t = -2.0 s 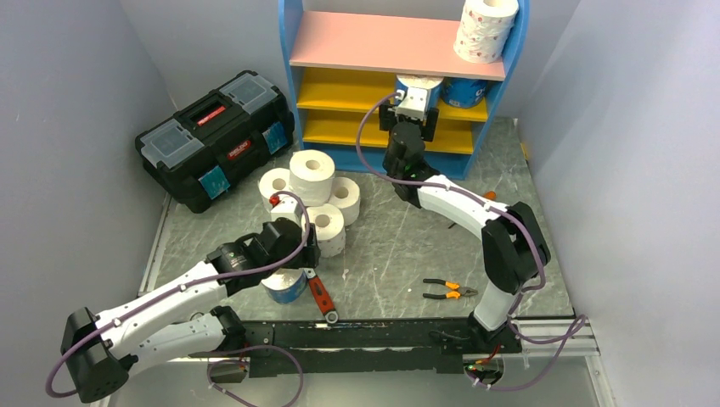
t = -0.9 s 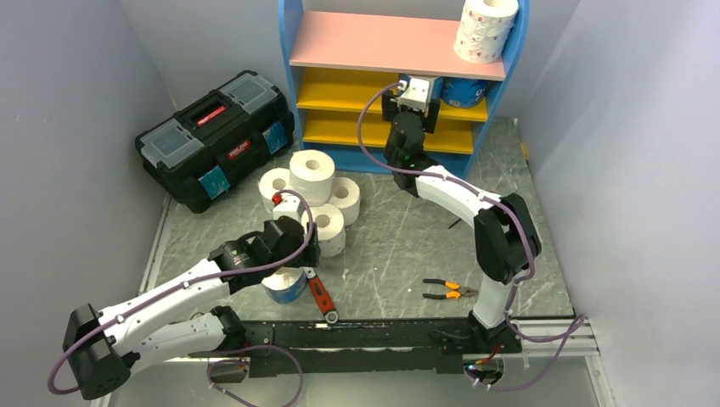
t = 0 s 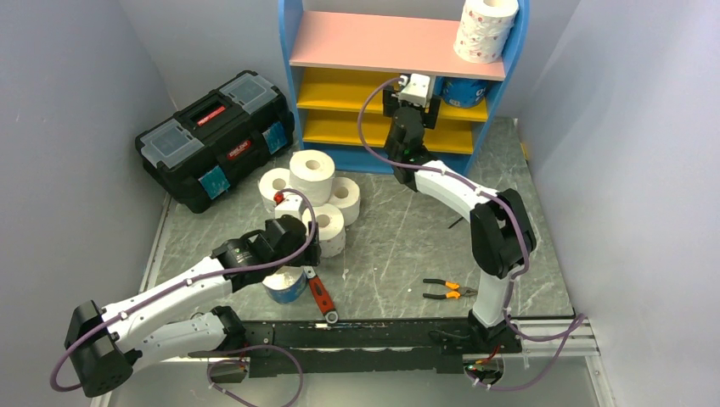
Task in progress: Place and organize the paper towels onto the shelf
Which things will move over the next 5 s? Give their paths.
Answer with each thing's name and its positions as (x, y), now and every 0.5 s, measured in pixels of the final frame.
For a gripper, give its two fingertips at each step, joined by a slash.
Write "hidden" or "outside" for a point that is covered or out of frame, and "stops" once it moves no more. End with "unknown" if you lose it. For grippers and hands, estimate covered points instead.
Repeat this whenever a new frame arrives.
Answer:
blue-wrapped paper roll: (283, 279) (283, 279) (283, 279) (283, 279) (283, 279) (283, 277) (283, 276) (283, 275) (283, 275) (283, 275) (276, 262)
robot's left gripper: (293, 248)/(319, 250) (293, 247)/(319, 250) (291, 245)/(317, 247) (281, 239)/(308, 241) (276, 239)/(304, 241) (265, 247)/(293, 245) (248, 270)/(274, 263) (251, 274)/(276, 266) (252, 274)/(275, 266) (260, 274)/(275, 269) (250, 264)/(266, 259)
robot's right gripper: (401, 93)/(431, 99) (399, 93)/(433, 100) (383, 106)/(420, 110) (392, 134)/(425, 139) (396, 195)/(425, 199) (385, 238)/(411, 241) (376, 239)/(401, 240) (377, 239)/(401, 240) (378, 237)/(403, 238) (379, 239)/(405, 240) (382, 233)/(408, 234)

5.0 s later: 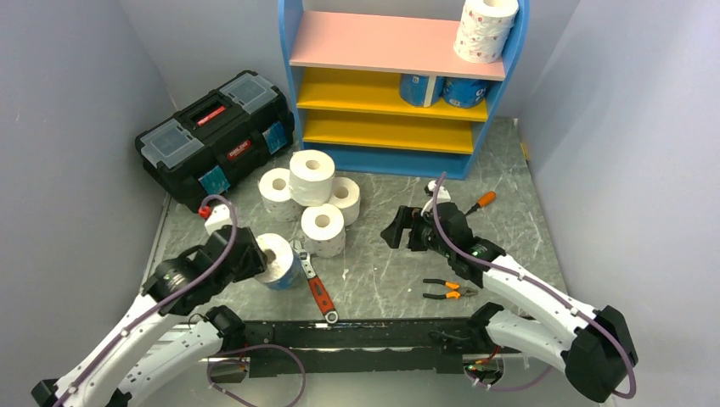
blue-wrapped paper roll: (276, 262) (313, 246) (369, 242) (385, 245) (385, 247) (385, 249) (385, 250) (385, 250) (384, 250) (382, 251) (385, 224)
robot's left gripper: (250, 262)/(265, 257) (291, 238)/(306, 239) (356, 227)/(370, 233) (371, 230)/(384, 236) (369, 226)/(390, 237) (326, 208)/(354, 216) (276, 241)/(302, 238) (270, 244)/(296, 239) stops
robot's right gripper: (383, 233)/(409, 233) (403, 223)/(433, 231) (428, 220)/(458, 236) (438, 226)/(467, 242) (437, 226)/(466, 242) (408, 232)/(436, 243) (395, 237)/(418, 252) (393, 243)/(413, 259) (391, 243)/(409, 258) stops

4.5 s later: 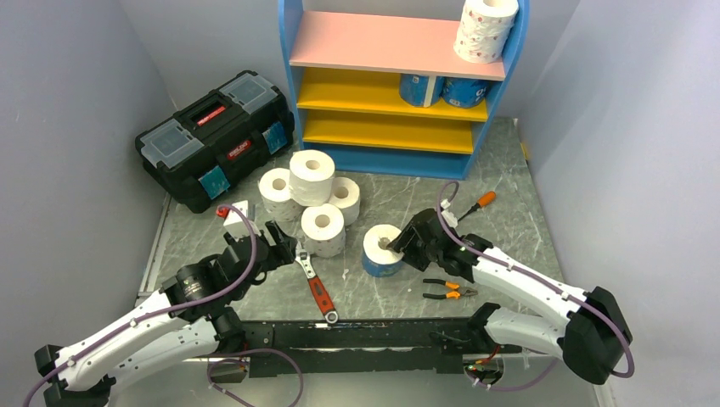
blue-wrapped paper roll: (382, 251) (385, 223) (387, 195) (383, 164) (377, 131) (373, 115) (373, 106) (372, 101) stops
robot's right gripper: (389, 246)/(403, 256) (393, 245)/(405, 255) (394, 197)/(406, 209) (393, 145)/(402, 160) (386, 122)/(393, 137) (383, 108)/(389, 124) (382, 102)/(388, 118) (383, 100)/(390, 115) (382, 99)/(388, 114) (378, 97)/(385, 113) (377, 87)/(385, 108)

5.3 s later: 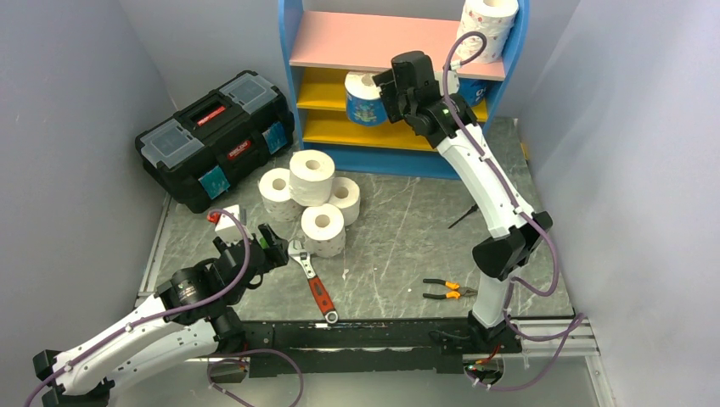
blue-wrapped paper roll: (368, 98) (363, 97) (359, 97) (357, 96) (357, 117) (390, 168) (430, 185) (448, 192) stops
robot's left gripper: (257, 248)/(286, 241) (257, 248)/(286, 241) (258, 248)/(286, 241) (258, 248)/(287, 241) (260, 247)/(288, 240) (262, 246)/(291, 240) (266, 241)/(295, 237) (270, 244)/(298, 240) stops
robot's right gripper: (377, 78)/(385, 100) (371, 83)/(381, 104) (371, 78)/(381, 98) (371, 74)/(380, 93) (372, 73)/(383, 91) (377, 78)/(390, 95) (407, 159)/(433, 173) (446, 183)/(468, 203) (448, 198)/(456, 223) (452, 190)/(455, 215) (451, 188)/(454, 210)

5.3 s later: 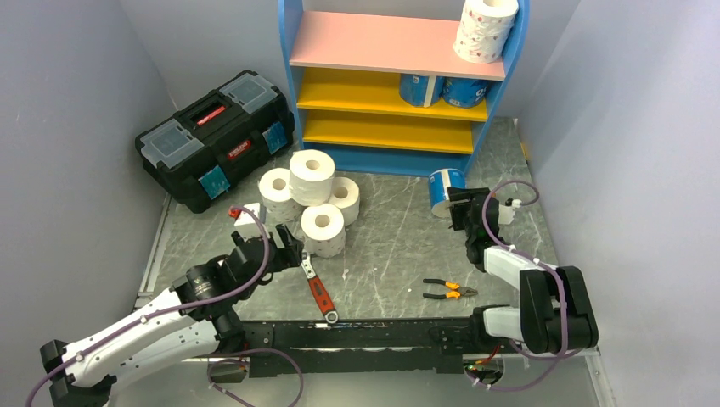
blue-wrapped paper roll: (448, 192) (449, 192) (432, 188) (387, 205) (380, 231) (381, 240) (381, 241) (381, 241) (381, 242) (381, 239) (373, 210)
robot's right gripper: (450, 188)/(452, 205) (451, 189)/(454, 199) (418, 179)/(430, 182) (378, 212)/(389, 203) (384, 242)/(392, 231) (376, 251)/(384, 238) (369, 252)/(383, 233) (365, 254)/(379, 236) (365, 251)/(379, 235) (366, 250)/(377, 237) (370, 248)/(377, 240)

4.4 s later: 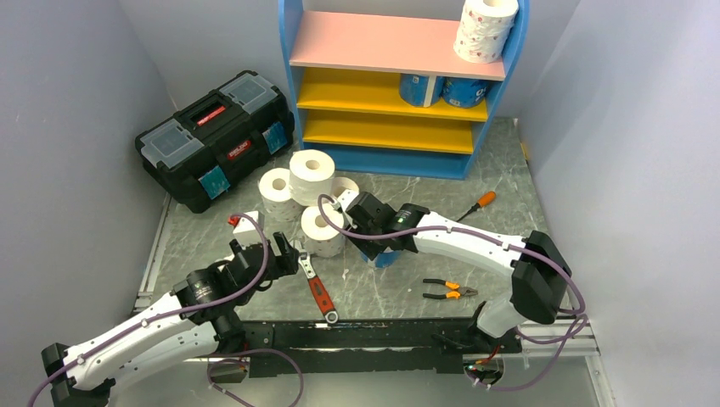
blue-wrapped paper roll: (381, 242) (374, 213) (366, 184) (360, 145) (362, 120) (366, 109) hidden hidden hidden hidden (380, 110)
robot's right gripper: (366, 249)/(377, 237) (370, 247)/(376, 240) (362, 202)/(369, 193) (354, 140)/(363, 131) (354, 124)/(363, 116) (355, 105)/(364, 97) (354, 106)/(364, 97) (349, 104)/(364, 92) (348, 102)/(364, 89) (350, 101)/(368, 88) (358, 92)/(374, 82)

